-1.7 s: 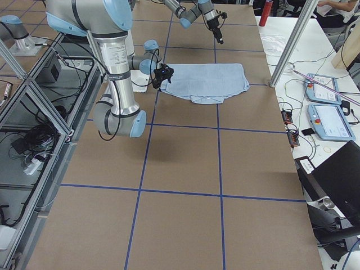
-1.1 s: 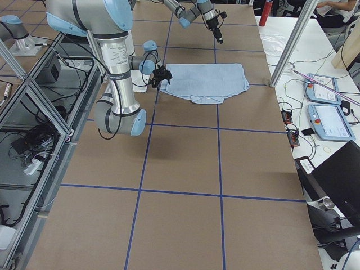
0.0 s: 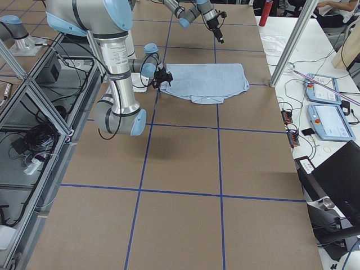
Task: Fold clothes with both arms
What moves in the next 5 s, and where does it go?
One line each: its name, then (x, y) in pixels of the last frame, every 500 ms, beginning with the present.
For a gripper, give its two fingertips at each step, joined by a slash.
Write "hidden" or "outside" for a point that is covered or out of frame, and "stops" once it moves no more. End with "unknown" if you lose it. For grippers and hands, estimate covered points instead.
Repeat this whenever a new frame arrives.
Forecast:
robot's left gripper: (221, 42)/(223, 43) (221, 42)/(223, 43) (220, 42)/(223, 43) (220, 41)/(223, 43) (215, 43)/(218, 44) (186, 53)/(189, 53) (165, 60)/(169, 62) (162, 63)/(167, 65) (163, 66)/(166, 68) (165, 66)/(165, 66) (163, 58)/(163, 58)
robot's right gripper: (170, 86)/(160, 91) (169, 87)/(161, 91) (167, 88)/(163, 90) (165, 88)/(165, 88) (165, 85)/(165, 85) (162, 84)/(162, 84) (160, 84)/(160, 84) (160, 85)/(159, 85) (160, 85)/(160, 85) (160, 84)/(160, 85) (159, 78)/(159, 78)

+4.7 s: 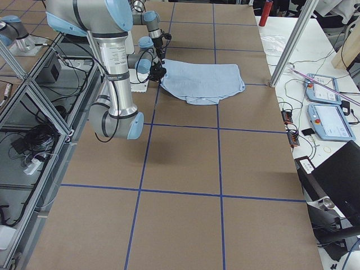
light blue shirt: (202, 82) (198, 80) (199, 80) (204, 80) (209, 80) (211, 81) stops
robot's left gripper: (164, 64)/(164, 64) (162, 53)/(162, 53) (175, 48)/(175, 48) (195, 49)/(195, 49) (216, 53)/(216, 53) (225, 58)/(225, 58) (230, 59)/(230, 60) (230, 52)/(234, 56) (226, 37)/(227, 41) (222, 17)/(219, 22) (216, 4)/(212, 8)
robot's right gripper: (160, 83)/(160, 83) (158, 75)/(158, 75) (175, 70)/(175, 70) (196, 71)/(196, 71) (219, 74)/(219, 74) (231, 79)/(231, 79) (235, 83)/(232, 85) (241, 86)/(233, 94) (242, 108)/(237, 120) (236, 147)/(236, 163) (220, 175)/(223, 194)

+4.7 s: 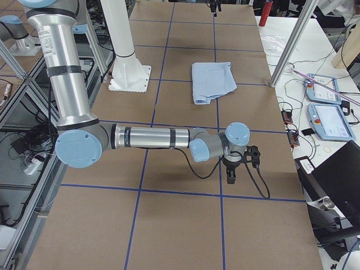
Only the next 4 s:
robot's left gripper: (220, 12)/(216, 16) (214, 0)/(210, 4) outside/(209, 3) outside outside stops
robot's right gripper: (228, 162)/(229, 180) (219, 178)/(222, 197) (218, 176)/(221, 196) (216, 171)/(218, 190) (214, 159)/(217, 179) (216, 149)/(220, 168) (218, 144)/(222, 162) (217, 143)/(221, 162) (218, 140)/(223, 158)

